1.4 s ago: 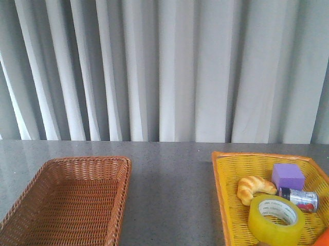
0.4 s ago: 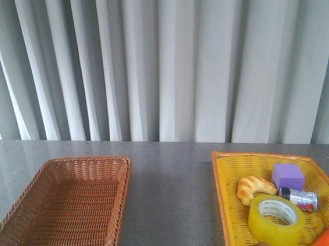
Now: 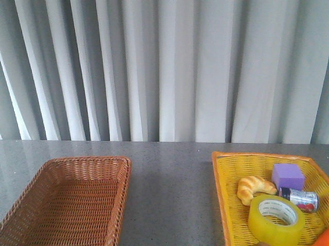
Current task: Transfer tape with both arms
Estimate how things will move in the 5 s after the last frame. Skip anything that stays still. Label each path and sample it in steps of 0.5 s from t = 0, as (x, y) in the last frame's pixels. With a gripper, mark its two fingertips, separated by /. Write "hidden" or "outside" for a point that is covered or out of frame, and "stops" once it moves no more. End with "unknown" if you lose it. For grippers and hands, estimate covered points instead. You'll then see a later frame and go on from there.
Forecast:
yellow tape roll: (277, 221) (277, 221) (277, 221) (277, 221) (277, 221) (277, 221) (277, 221) (277, 221) (277, 221) (277, 220) (274, 189)
robot's right gripper: outside outside outside outside outside outside outside (302, 215)/outside (286, 215)/(307, 217) (290, 222)/(299, 223) (292, 192)/(301, 192)

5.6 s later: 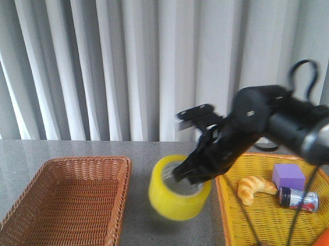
yellow tape roll: (180, 188) (173, 217) (170, 228) stops
robot's left gripper: outside outside outside outside outside outside outside/(29, 202) (112, 181)/(132, 200) (153, 190)/(169, 206) (158, 213)/(170, 227) (160, 218)/(165, 224)
robot's right gripper: (190, 180)/(197, 176) (177, 218)/(184, 213) (172, 202)/(187, 191) (214, 173)/(234, 164) outside outside stops

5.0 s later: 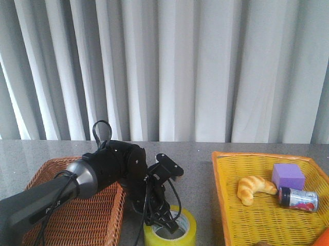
yellow tape roll: (170, 229) (166, 213) (87, 162) (83, 182) (80, 204) (79, 212) stops
robot's left gripper: (160, 218)/(165, 224) (155, 195)/(161, 201) (75, 149)/(82, 152) (63, 187)/(69, 190) (63, 201)/(74, 206) (44, 142)/(65, 149) outside/(4, 191) outside outside outside outside

